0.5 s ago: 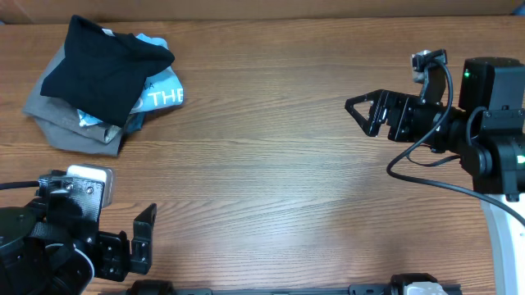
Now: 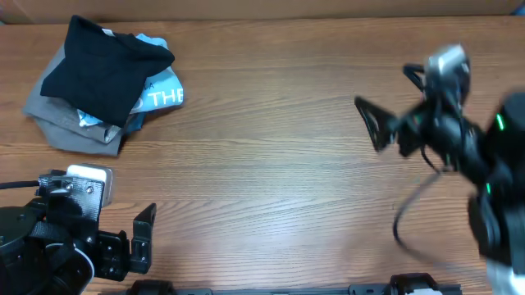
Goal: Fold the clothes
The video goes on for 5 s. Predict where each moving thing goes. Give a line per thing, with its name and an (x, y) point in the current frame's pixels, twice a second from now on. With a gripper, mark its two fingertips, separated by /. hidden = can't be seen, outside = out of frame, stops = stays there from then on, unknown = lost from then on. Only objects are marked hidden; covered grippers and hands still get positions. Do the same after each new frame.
robot's left gripper: (85, 194)/(151, 203) (85, 194)/(151, 203) (85, 194)/(151, 203) (85, 194)/(151, 203) (85, 194)/(151, 203) (85, 171)/(152, 180) (114, 146)/(172, 155) (140, 162)/(188, 169) (150, 170)/(195, 177) stops
robot's right gripper: (359, 104)/(404, 72) (349, 171)/(392, 139) (340, 189)/(381, 161) (338, 192)/(376, 165) stops

